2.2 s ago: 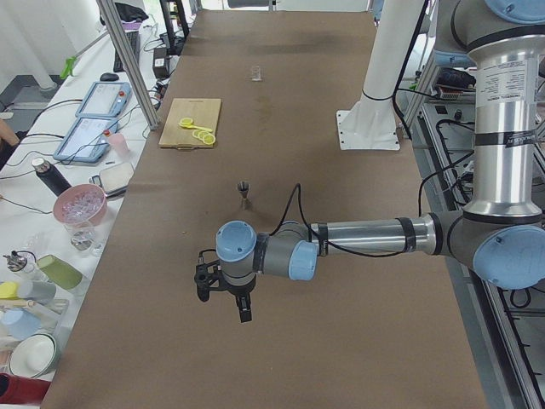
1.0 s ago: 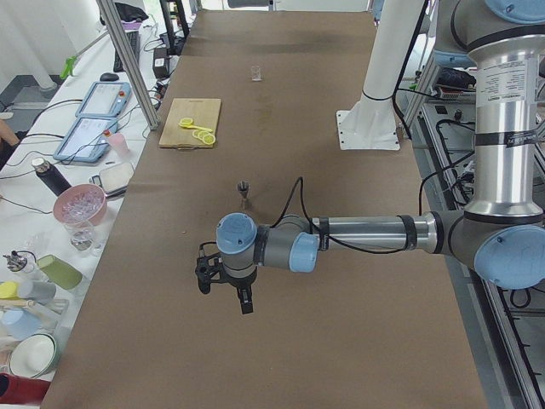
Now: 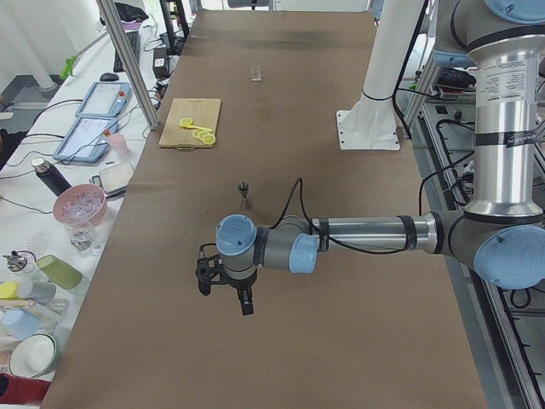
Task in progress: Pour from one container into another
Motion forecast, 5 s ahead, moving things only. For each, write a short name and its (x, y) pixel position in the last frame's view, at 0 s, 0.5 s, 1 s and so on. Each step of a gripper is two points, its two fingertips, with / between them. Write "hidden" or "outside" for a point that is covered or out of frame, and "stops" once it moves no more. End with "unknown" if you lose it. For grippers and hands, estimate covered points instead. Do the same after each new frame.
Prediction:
robot's left gripper: (247, 308)/(243, 278) (247, 309)/(243, 279) (247, 308)/(243, 279) (247, 308)/(243, 278) (247, 307)/(243, 278) (250, 302)/(244, 273) (255, 284)/(245, 257) (252, 271)/(240, 246) (247, 244)/(235, 220) (254, 218)/(244, 195) (264, 201)/(254, 180)
robot's right gripper: (254, 10)/(254, 4) (248, 9)/(245, 5) (243, 6)/(239, 3) (242, 4)/(239, 1) (245, 6)/(242, 4) (257, 16)/(249, 14) (256, 22)/(245, 19) (254, 28)/(244, 25) (260, 42)/(249, 41) (262, 54)/(249, 51) (264, 60)/(250, 56)

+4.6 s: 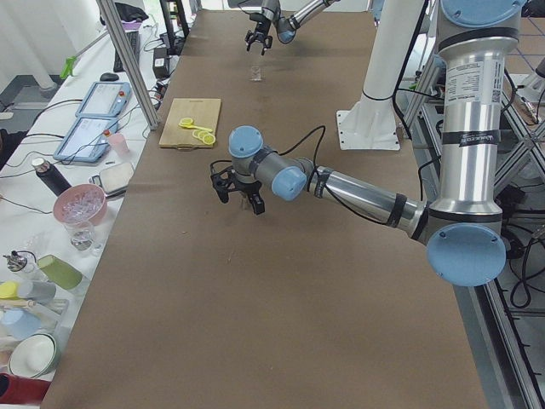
robot's left gripper: (256, 213)/(246, 191) (265, 198)/(255, 177) (267, 188)/(259, 167) (271, 181)/(263, 160) (277, 178)/(270, 159) (275, 178)/(268, 158) (277, 178)/(270, 158) (281, 177)/(274, 158) (283, 185)/(278, 167) (276, 190)/(272, 172) (271, 191)/(267, 174)
robot's right gripper: (262, 55)/(249, 52) (265, 60)/(251, 57) (267, 58)/(252, 55) (267, 58)/(253, 55) (267, 54)/(251, 52) (267, 56)/(251, 54) (265, 59)/(250, 58) (265, 64)/(250, 63) (265, 70)/(250, 68) stops

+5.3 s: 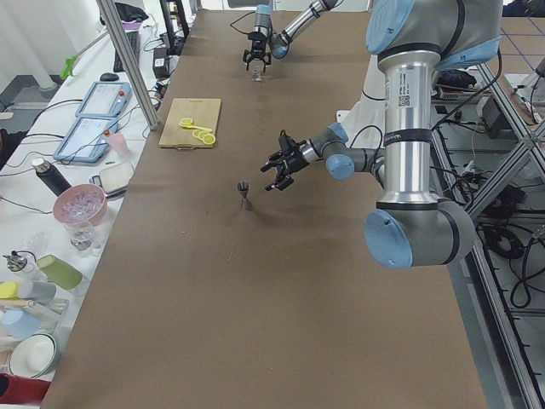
robot's left gripper: (265, 189)/(261, 172) (263, 192)/(258, 174) (262, 195)/(257, 177) (260, 198)/(255, 181) (258, 202)/(254, 185) (258, 204)/(254, 187) (257, 205)/(252, 188) (254, 204)/(250, 187) (252, 204)/(248, 188) (250, 207)/(246, 192) (247, 206)/(243, 191)

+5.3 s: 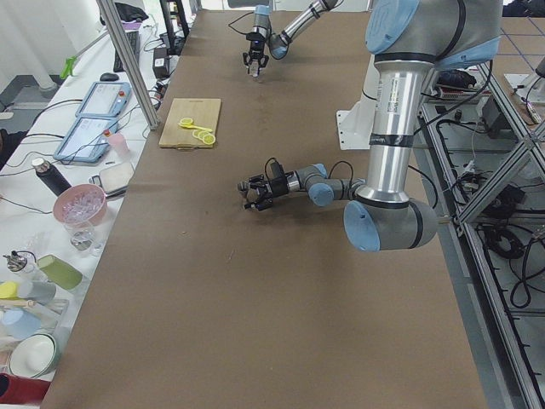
steel jigger: (244, 194) (244, 194) (244, 194) (244, 194) (244, 194) (244, 194) (244, 193) (243, 182) (242, 169) (242, 155) (243, 137)
small clear glass cup: (255, 69) (249, 63) (244, 59) (245, 55) (246, 51) (248, 48) (251, 49) stops
robot's left gripper: (244, 206)/(240, 190) (243, 205)/(239, 189) (240, 204)/(236, 191) (238, 203)/(235, 193) (238, 204)/(235, 194) (237, 204)/(235, 195) (236, 200)/(235, 196) (235, 192)/(234, 188) (233, 178)/(232, 174) (234, 162)/(234, 158) (232, 141)/(233, 138)
robot's right gripper: (258, 76)/(250, 75) (253, 70)/(245, 69) (249, 66)/(240, 64) (247, 63)/(238, 61) (247, 58)/(238, 56) (253, 56)/(243, 54) (256, 58)/(246, 56) stops

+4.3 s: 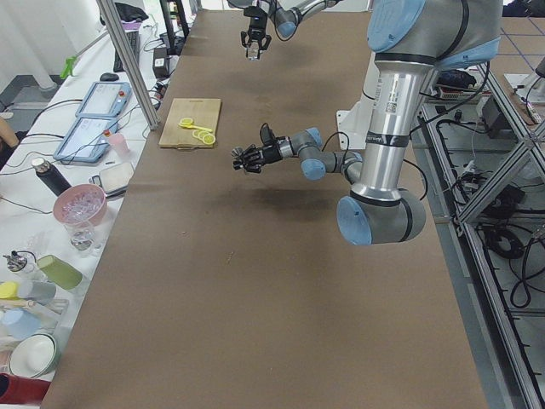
steel jigger: (241, 160) (243, 143) (245, 125) (248, 109) (257, 99) (266, 90) (270, 89) (270, 91) (272, 93) (275, 96) (276, 97)
small clear glass cup: (253, 51) (253, 51) (254, 52) (254, 52) (255, 53) (255, 53) (258, 53) (265, 53) (266, 56) (262, 60) (262, 63)
robot's left gripper: (234, 168)/(234, 164) (232, 148)/(233, 145) (234, 129)/(236, 127) (241, 112)/(244, 110) (249, 93)/(253, 92) (262, 89)/(266, 88) (266, 92)/(269, 91) (265, 95)/(268, 94) (267, 99)/(270, 98) (272, 102)/(276, 100) (273, 100)/(276, 99)
robot's right gripper: (258, 60)/(248, 58) (258, 60)/(248, 59) (258, 61)/(249, 59) (259, 61)/(249, 59) (259, 61)/(250, 60) (260, 62)/(250, 61) (260, 62)/(251, 61) (270, 62)/(260, 60) (272, 69)/(262, 66) (266, 72)/(255, 70) (265, 73)/(255, 71)

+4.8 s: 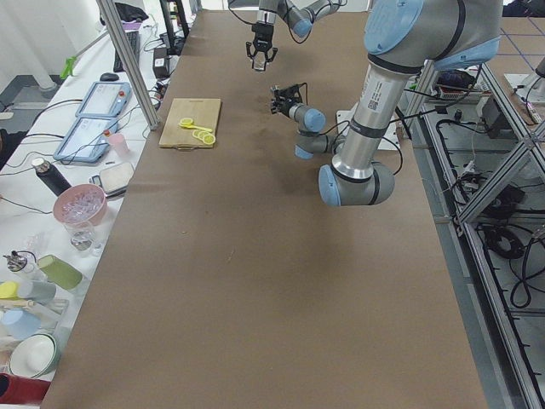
small clear glass cup: (260, 62) (264, 65) (268, 67) (271, 68) (274, 69) (274, 71) (273, 73) stops
robot's right gripper: (264, 72)/(254, 70) (268, 75)/(258, 73) (273, 75)/(263, 74) (277, 75)/(267, 74) (279, 77)/(269, 76) (279, 80)/(269, 79) (278, 79)/(268, 78) (277, 80)/(267, 79) (275, 82)/(265, 81) stops

